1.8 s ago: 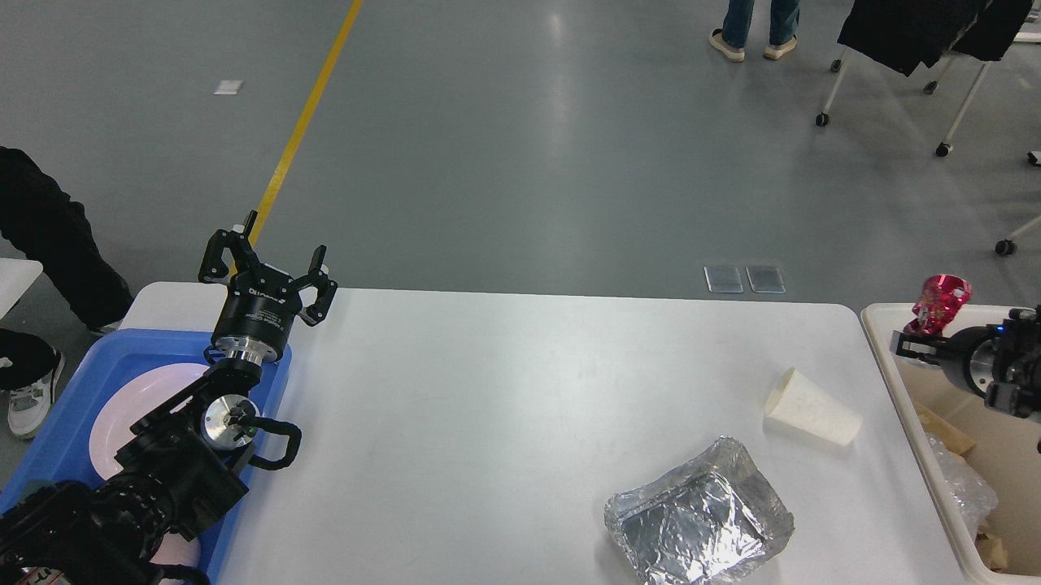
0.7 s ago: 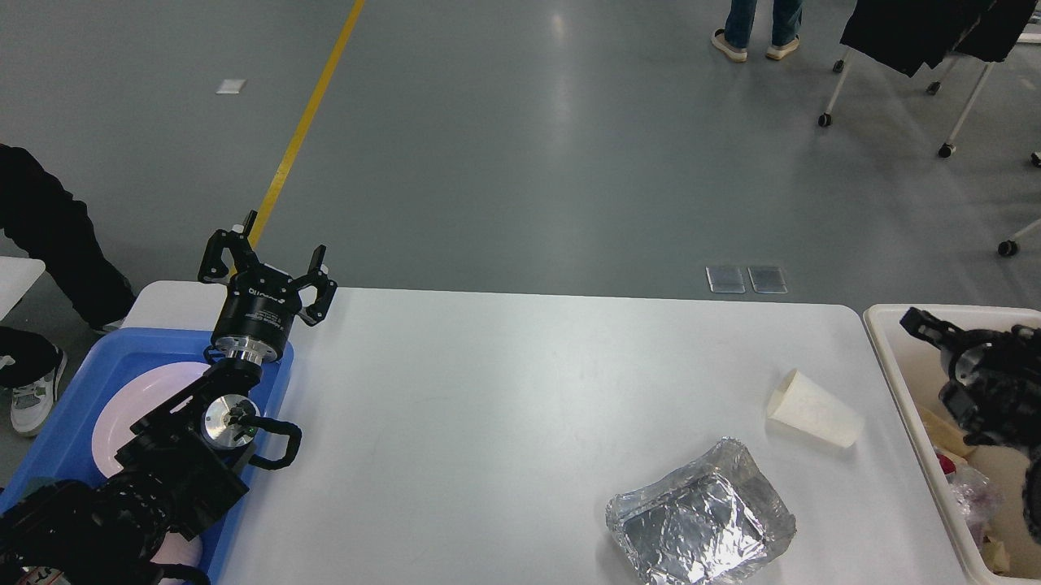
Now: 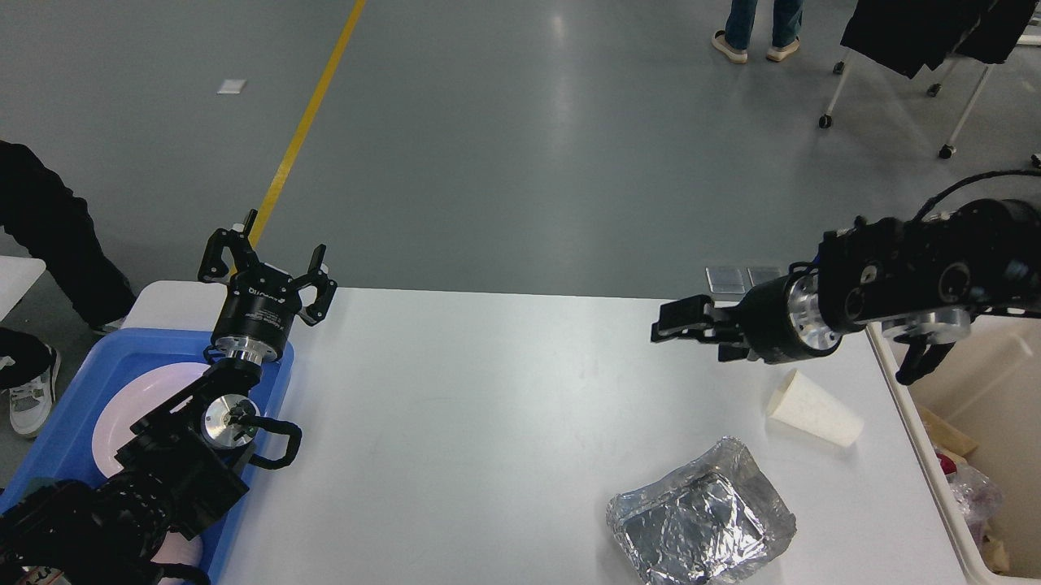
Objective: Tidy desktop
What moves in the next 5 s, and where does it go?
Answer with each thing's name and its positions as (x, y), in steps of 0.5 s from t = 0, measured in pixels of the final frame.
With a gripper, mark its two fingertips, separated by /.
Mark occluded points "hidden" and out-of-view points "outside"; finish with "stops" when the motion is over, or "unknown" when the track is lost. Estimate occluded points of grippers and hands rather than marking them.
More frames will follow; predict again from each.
white paper cup: (810, 409) (810, 409) (810, 409) (805, 413) (811, 363) (794, 295) (753, 280) (816, 334) (901, 415) (966, 508) (968, 516)
robot's right gripper: (635, 346)/(697, 361) (810, 343)/(873, 336) (796, 402)/(846, 372) (792, 420)/(822, 402) (800, 405)/(800, 405) (795, 285)/(795, 285) (699, 295)/(699, 295) (861, 340)/(861, 340) (983, 437)/outside (970, 403)/outside (885, 234)/(946, 265)

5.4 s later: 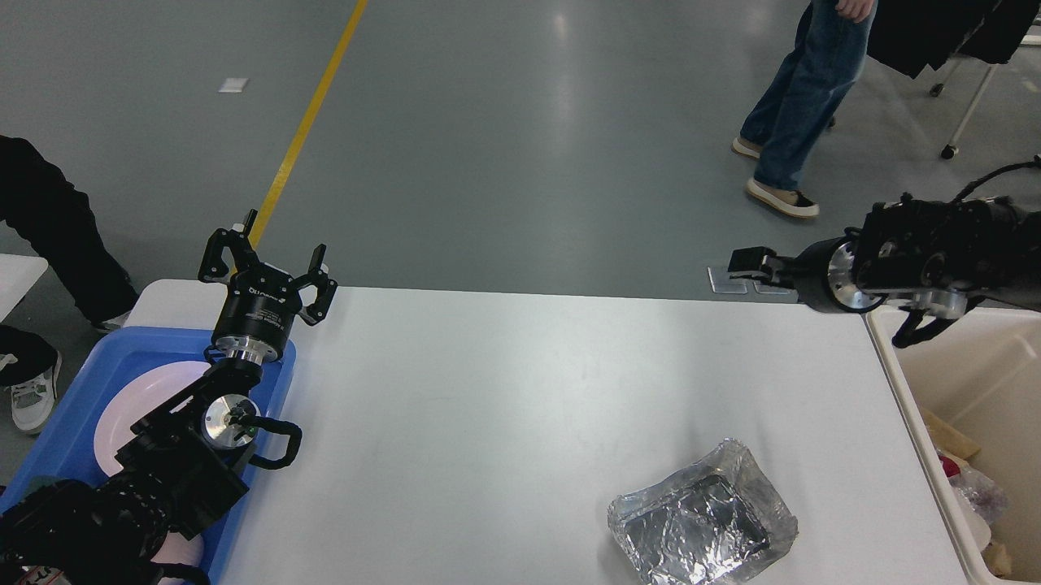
aluminium foil tray: (701, 518) (701, 518) (701, 518) (701, 518) (699, 519) (706, 488) (729, 387) (753, 287) (910, 311) (963, 359) (962, 417)
robot's right gripper: (697, 299)/(759, 317) (741, 381)/(805, 411) (755, 542)/(822, 583) (735, 558)/(743, 565) (745, 552)/(745, 552) (753, 497)/(753, 497) (678, 267)/(678, 267) (801, 274)/(801, 274) (1010, 327)/(1010, 327) (1008, 359)/outside (986, 354)/outside

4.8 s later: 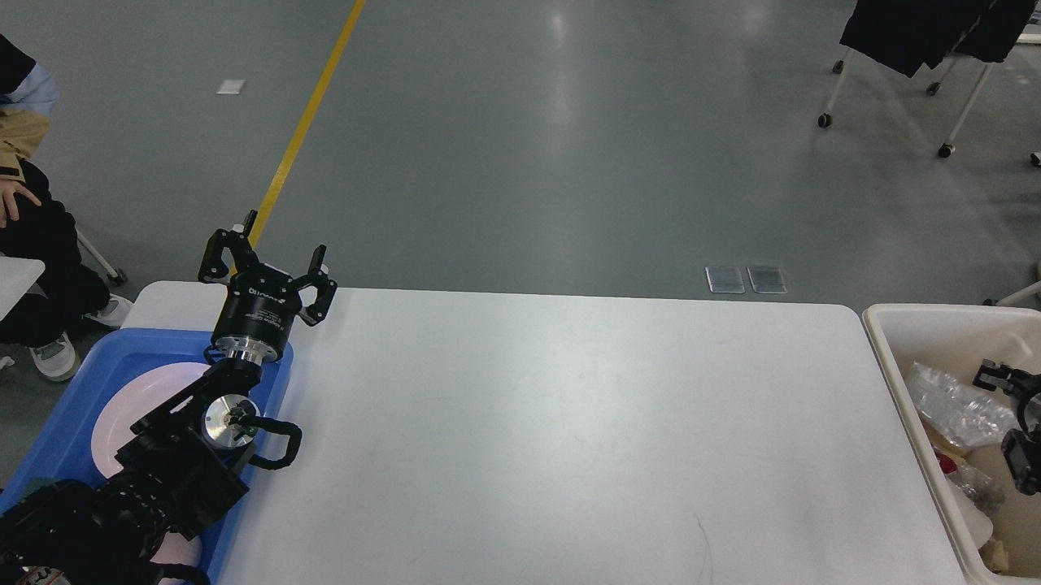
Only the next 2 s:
aluminium foil tray: (963, 406) (960, 431) stops
robot's right gripper: (997, 356)/outside (988, 353)/outside (948, 266)/(994, 315) (892, 162)/(856, 216) (794, 187)/(744, 231)

